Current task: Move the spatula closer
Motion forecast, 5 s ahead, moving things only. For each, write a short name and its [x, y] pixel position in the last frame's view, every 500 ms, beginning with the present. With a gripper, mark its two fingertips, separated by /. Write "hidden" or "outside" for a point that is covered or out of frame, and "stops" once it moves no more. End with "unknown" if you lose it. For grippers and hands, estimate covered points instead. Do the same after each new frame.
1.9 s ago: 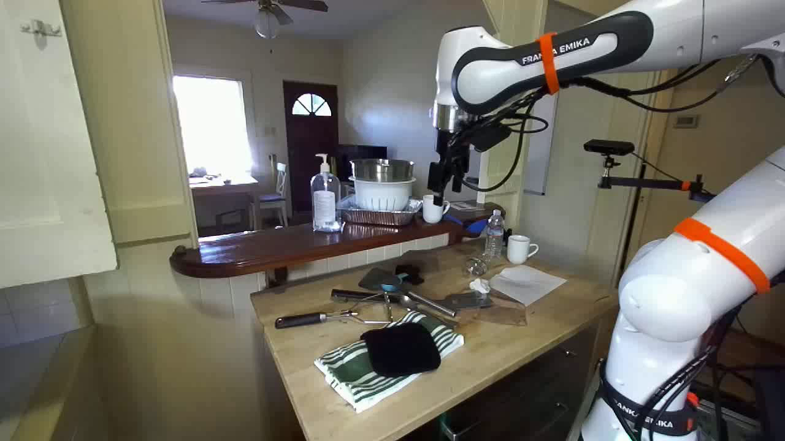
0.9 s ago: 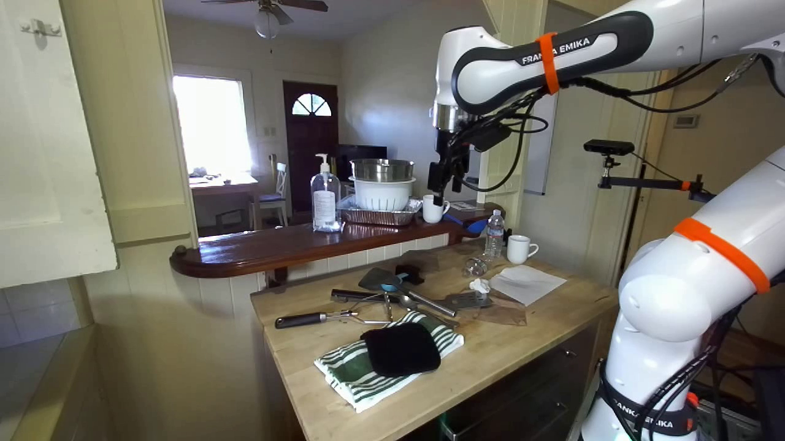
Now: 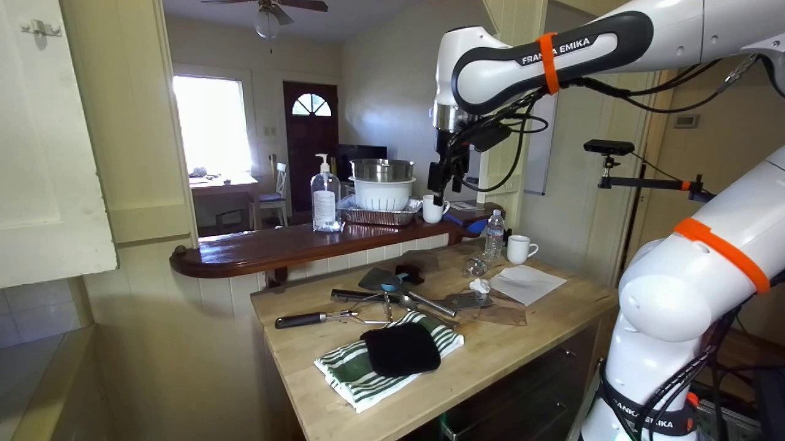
gripper: [456, 192]/[439, 205] [456, 192]/[439, 205] [456, 192]/[439, 205] [469, 190]/[450, 201] [491, 185]/[469, 191] [501, 175]/[481, 184] [500, 175]/[480, 184] [497, 181]/[478, 188] [482, 194]/[466, 200] [474, 201]/[461, 208] [475, 205]/[461, 211]

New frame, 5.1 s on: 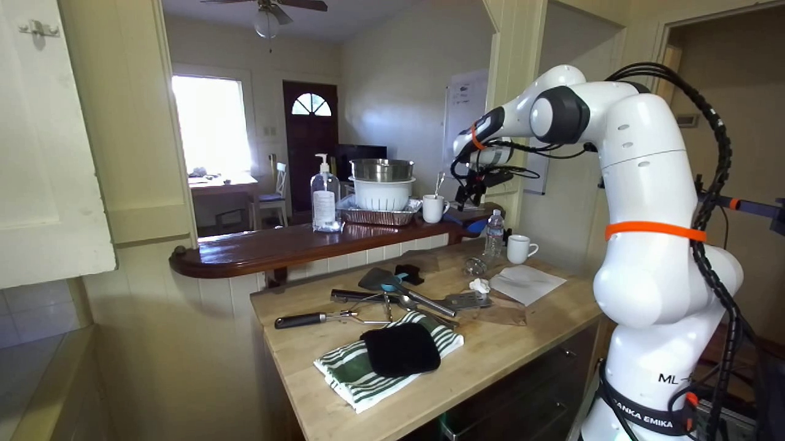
blue-handled brush with black sponge head: [460, 221] [460, 221] [460, 221] [460, 221] [461, 220] [465, 218] [469, 212] [467, 197] [475, 189] [493, 197] [498, 203]
gripper: [475, 205]/[461, 211] [468, 211]/[454, 218] [466, 218]/[453, 224] [462, 223]/[455, 226] [460, 223]/[458, 225] [464, 222]/[461, 223] [469, 216]/[466, 217] [470, 205]/[467, 206] [480, 197]/[477, 198] [498, 204]/[494, 205] [502, 212]/[498, 213]

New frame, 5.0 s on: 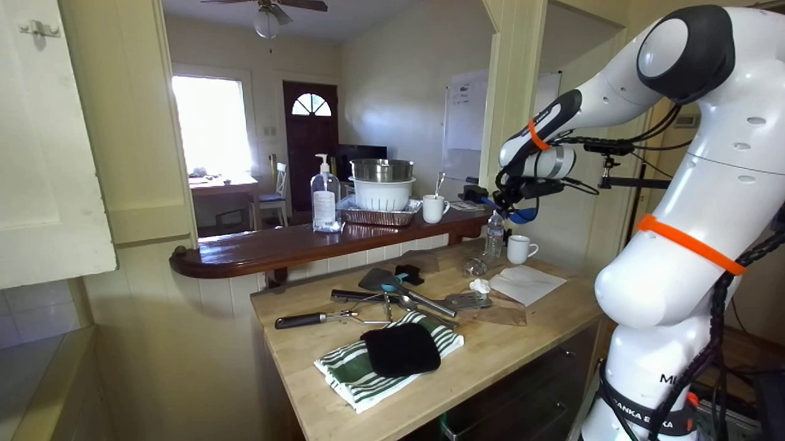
blue-handled brush with black sponge head: [498, 203] [496, 221] [491, 232] [487, 234] [472, 244] [490, 265] [495, 274] [525, 288] [544, 296] stops
gripper: [502, 212]/[498, 213] [505, 228]/[503, 230] [501, 234]/[500, 236] [498, 235]/[498, 237] [479, 245]/[481, 248] [503, 271]/[505, 274] [504, 273]/[507, 276] [537, 287]/[541, 290] [555, 296]/[559, 298] [563, 297]/[567, 299] [558, 302]/[562, 304]

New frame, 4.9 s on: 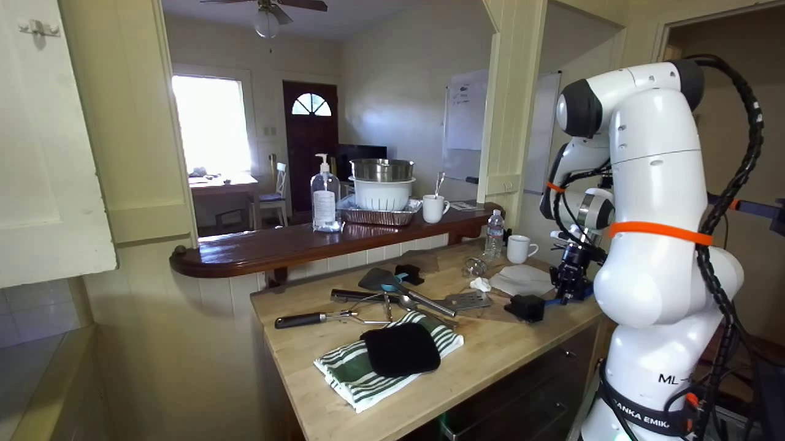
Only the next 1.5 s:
gripper: [559, 303]/[563, 305] [549, 290]/[561, 296] [537, 258]/[551, 267] [519, 243]/[521, 249]

